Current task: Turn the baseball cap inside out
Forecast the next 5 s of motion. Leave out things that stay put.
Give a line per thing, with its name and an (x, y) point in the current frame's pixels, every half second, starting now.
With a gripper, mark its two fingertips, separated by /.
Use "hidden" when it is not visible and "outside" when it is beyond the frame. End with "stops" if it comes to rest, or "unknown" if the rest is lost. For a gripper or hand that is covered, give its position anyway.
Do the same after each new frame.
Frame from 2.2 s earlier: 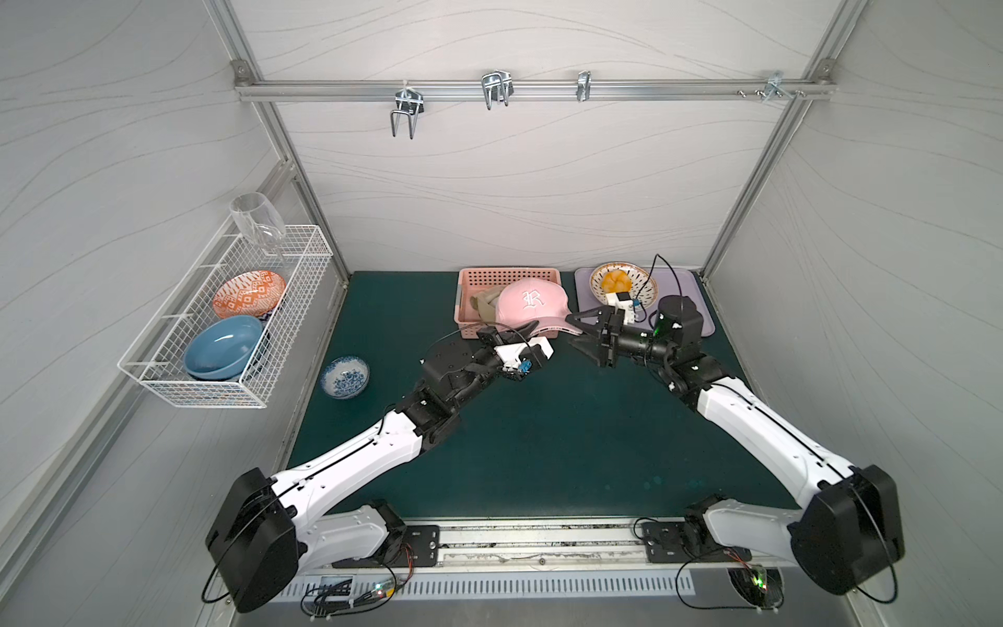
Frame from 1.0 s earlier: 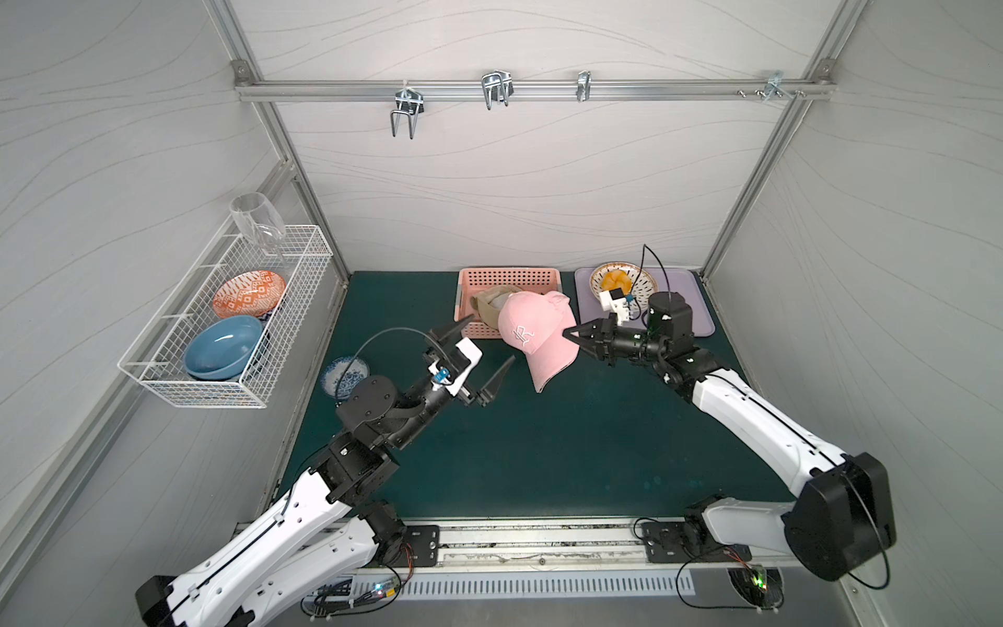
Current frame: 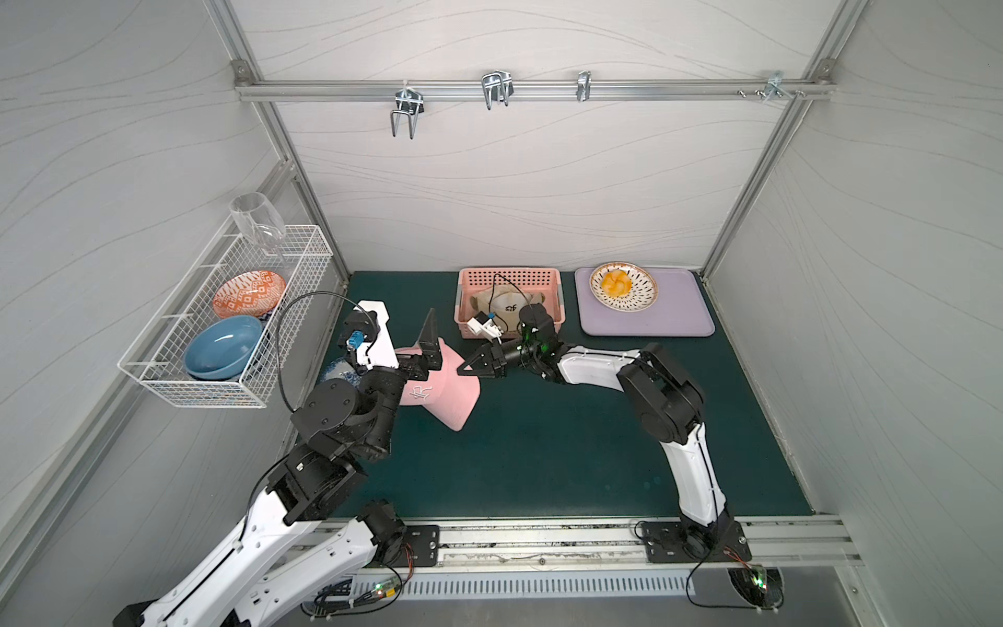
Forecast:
pink baseball cap: (440, 384) (451, 388) (461, 391) (472, 395) stops
beige baseball cap: (506, 309) (506, 309) (506, 309) (506, 309) (506, 309) (506, 309) (505, 308) (501, 308) (508, 311) (532, 314) (549, 326)
left gripper: (433, 307)/(373, 312) (443, 308)/(380, 312) (453, 309)/(388, 313) (464, 310)/(395, 313) (506, 320)/(465, 312) (542, 323)/(520, 309) (550, 319)/(530, 307) (543, 315)/(530, 306) (536, 308)/(530, 305) (533, 298)/(530, 301) (535, 299)/(533, 305)
right gripper: (458, 368)/(458, 373) (481, 376)/(481, 385) (504, 383)/(505, 397) (527, 390)/(528, 409) (584, 359)/(588, 374) (601, 352)/(607, 365) (599, 353)/(606, 366) (597, 355)/(605, 367) (592, 355)/(601, 367) (580, 353)/(592, 369) (571, 347)/(582, 364)

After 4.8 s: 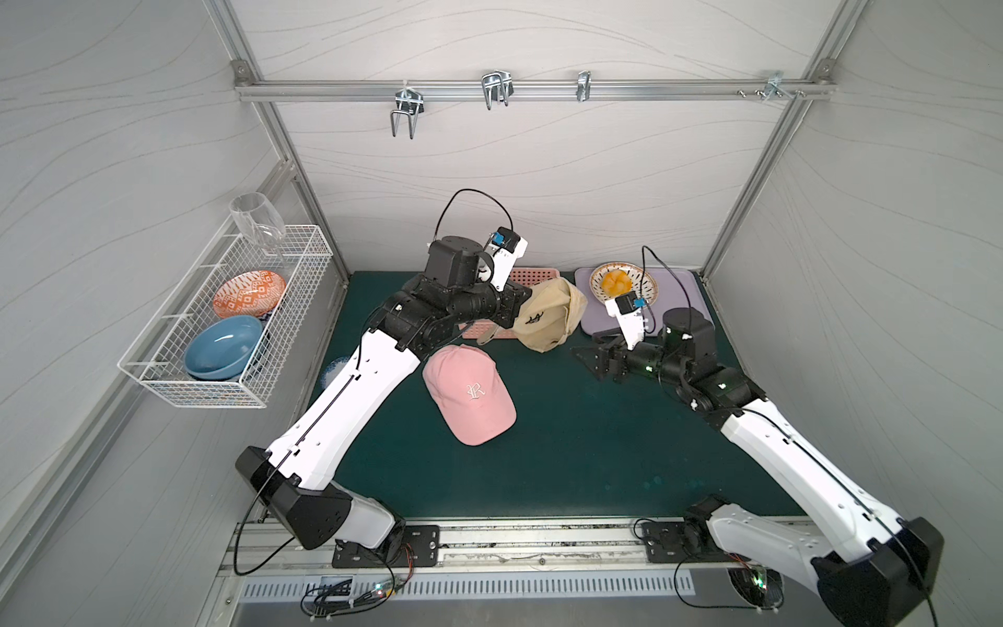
beige baseball cap: (547, 315) (552, 342) (553, 353) (567, 390) (570, 406) (571, 406) (574, 406) (567, 403) (556, 407) (549, 400) (549, 399)
left gripper: (531, 292)/(530, 298) (541, 310)/(539, 315) (544, 321)/(542, 326) (562, 353)/(559, 357) (567, 365)/(565, 370) (561, 375)/(559, 379) (555, 386)/(552, 390) (551, 375)/(549, 380) (544, 378)/(541, 383) stops
right gripper: (572, 351)/(586, 370) (569, 340)/(575, 356) (592, 340)/(597, 353) (576, 364)/(579, 371) (572, 374)/(575, 379) (579, 375)/(581, 379) (586, 375)/(588, 379) (578, 375)/(580, 379) (563, 388)/(565, 393) (556, 402)/(559, 407) (557, 404)/(560, 408)

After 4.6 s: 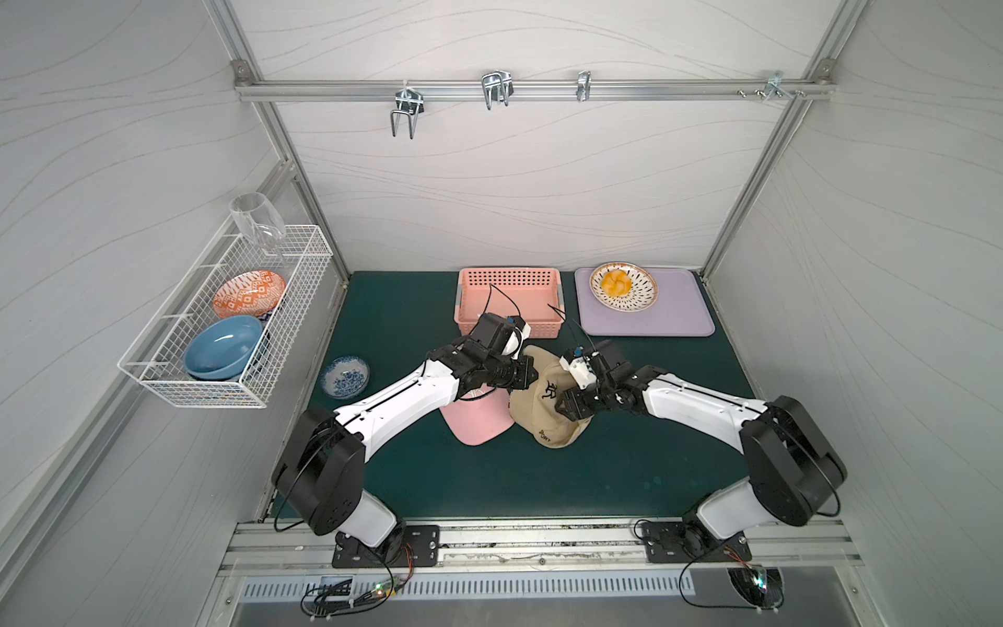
beige baseball cap: (549, 398) (549, 399) (549, 397) (553, 386) (556, 375) (539, 364) (530, 351) (531, 351) (533, 346) (538, 337) (544, 326)
left gripper: (539, 373)/(536, 379) (537, 376)/(535, 381) (535, 376)/(534, 381) (532, 367)/(530, 372) (528, 356)/(528, 361) (512, 345)/(512, 350) (503, 335)/(503, 340) (508, 335)/(508, 340) (509, 332)/(509, 336) (509, 324)/(509, 329) (508, 316)/(508, 320)
right gripper: (555, 404)/(558, 409) (557, 404)/(561, 408) (562, 399)/(565, 404) (577, 381)/(579, 386) (594, 371)/(594, 376) (599, 373)/(599, 378) (586, 381)/(594, 393) (572, 375)/(577, 384) (572, 365)/(575, 374) (582, 355)/(584, 360) (600, 343)/(600, 348)

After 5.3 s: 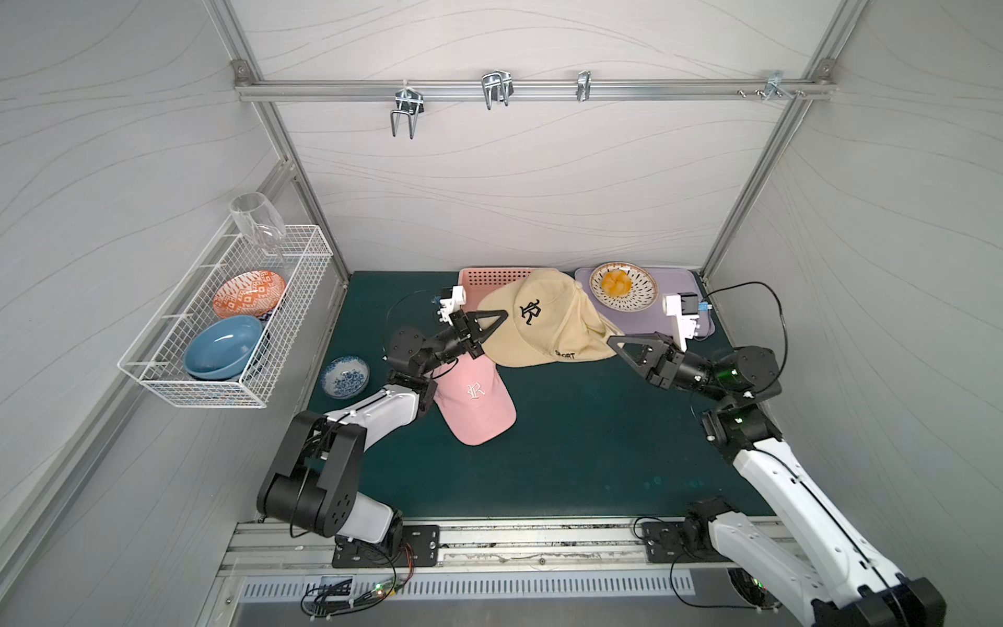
beige baseball cap: (545, 320) (527, 312) (520, 316) (525, 336) (525, 341) (554, 349) (557, 368) (552, 374) (539, 347) (524, 322) (524, 323)
left gripper: (508, 312)/(508, 317) (494, 303)/(494, 308) (489, 307)/(487, 313) (497, 327)/(494, 333) (505, 333)/(502, 340) (518, 311)/(517, 318) (527, 330)/(527, 335) (533, 343)/(531, 348) (518, 322)/(516, 327) (495, 302)/(494, 309) (495, 306)/(494, 312)
right gripper: (608, 339)/(608, 343) (606, 346)/(612, 362) (576, 377)/(592, 397) (535, 392)/(552, 417) (530, 366)/(538, 384) (569, 345)/(574, 356) (575, 357)/(578, 364) (572, 368)/(574, 373) (572, 379)/(577, 387) (566, 392)/(577, 404) (552, 383)/(563, 397)

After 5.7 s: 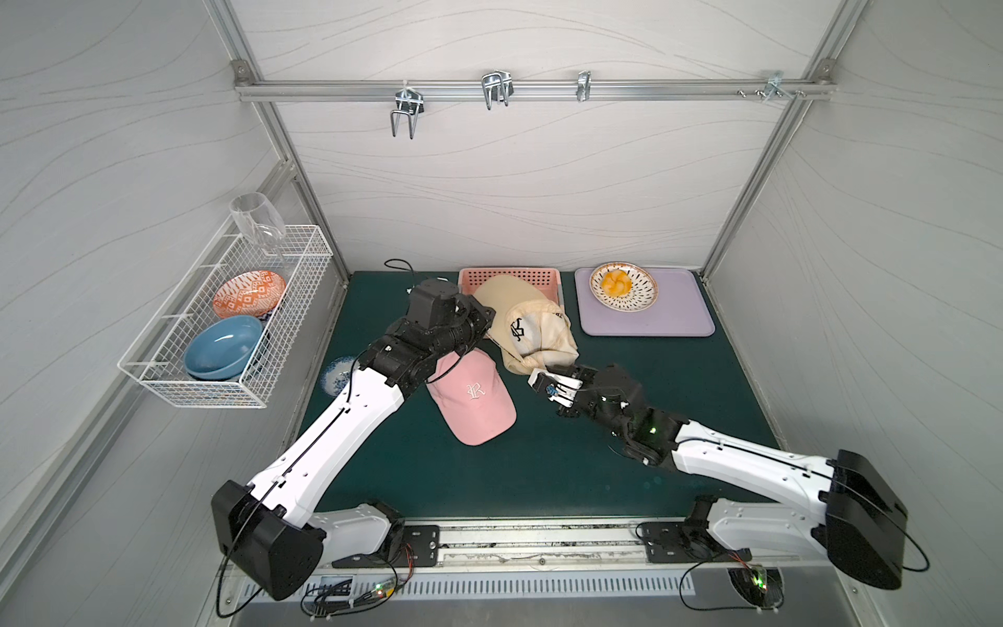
beige baseball cap: (525, 324) (559, 332) (558, 332) (558, 333) (558, 334) (562, 334) (573, 335) (576, 335) (569, 333) (558, 331) (552, 327)
left gripper: (495, 310)/(494, 317) (534, 301)/(534, 306) (534, 299)/(534, 304) (536, 301)/(536, 306) (538, 303)/(538, 308) (542, 304)/(542, 309) (550, 304)/(550, 309) (552, 303)/(552, 308) (547, 302)/(547, 307) (539, 300)/(538, 306) (536, 301)/(535, 307)
right gripper: (533, 371)/(542, 386) (549, 406)/(558, 412) (552, 422)/(561, 428) (558, 394)/(566, 401) (565, 366)/(571, 374) (567, 344)/(572, 351) (564, 330)/(569, 337) (562, 325)/(567, 332) (570, 332)/(576, 339) (585, 341)/(590, 351) (598, 346)/(602, 358)

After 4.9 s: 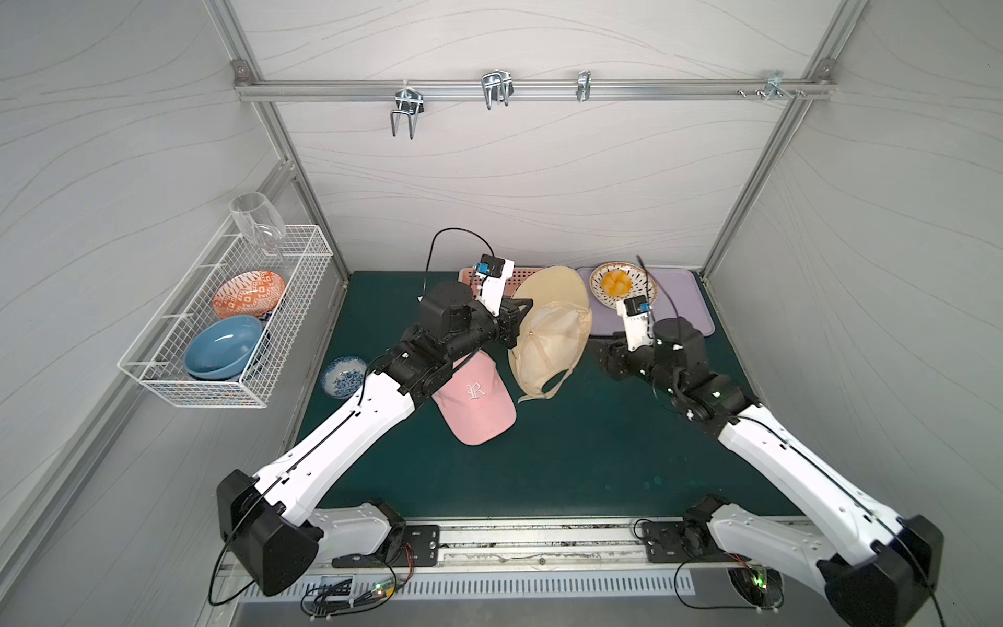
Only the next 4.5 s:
beige baseball cap: (550, 329) (558, 320) (566, 311) (574, 303) (576, 346) (573, 365) (569, 371) (567, 382) (569, 390) (567, 390)
left gripper: (533, 299)/(531, 306) (550, 307)/(549, 312) (567, 314)/(566, 319) (585, 321)/(583, 326) (538, 312)/(561, 347) (516, 309)/(550, 354) (516, 310)/(550, 354) (519, 313)/(552, 355) (520, 312)/(553, 356) (476, 301)/(445, 313)
right gripper: (597, 348)/(602, 361) (601, 339)/(604, 349) (604, 329)/(606, 336) (608, 320)/(608, 324) (606, 353)/(607, 358) (600, 371)/(602, 375) (595, 379)/(596, 384) (591, 389)/(591, 394) (596, 398)/(596, 404) (619, 390)/(626, 402)

